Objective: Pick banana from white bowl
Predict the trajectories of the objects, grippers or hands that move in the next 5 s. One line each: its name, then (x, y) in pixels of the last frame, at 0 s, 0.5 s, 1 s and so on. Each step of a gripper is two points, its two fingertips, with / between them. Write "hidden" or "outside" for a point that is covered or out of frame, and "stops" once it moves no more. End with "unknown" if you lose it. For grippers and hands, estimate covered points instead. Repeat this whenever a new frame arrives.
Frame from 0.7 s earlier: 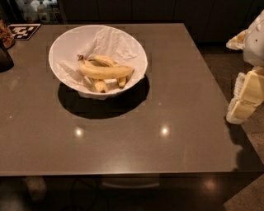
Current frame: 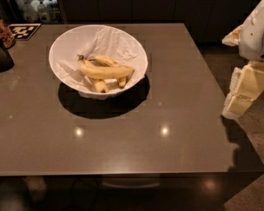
robot gripper: (229, 117)/(223, 42) (213, 108)/(203, 38) (196, 100)/(182, 34) (175, 90)/(160, 27) (154, 79)/(138, 19) (140, 72)/(124, 15) (132, 72)/(118, 18) (122, 72)/(111, 24) (119, 76)/(109, 32) (115, 77)/(108, 41) (112, 75)/(107, 46)

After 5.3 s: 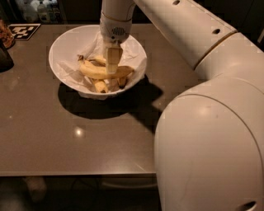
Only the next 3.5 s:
yellow banana: (105, 71) (105, 71) (105, 71) (105, 71) (107, 68) (110, 64) (111, 58) (114, 65)
robot gripper: (111, 73)/(107, 48) (111, 80)/(107, 56) (111, 84)/(108, 62) (111, 84)/(109, 66) (114, 80)/(112, 65) (117, 75)/(115, 60) (120, 72)/(117, 55) (125, 80)/(121, 61)

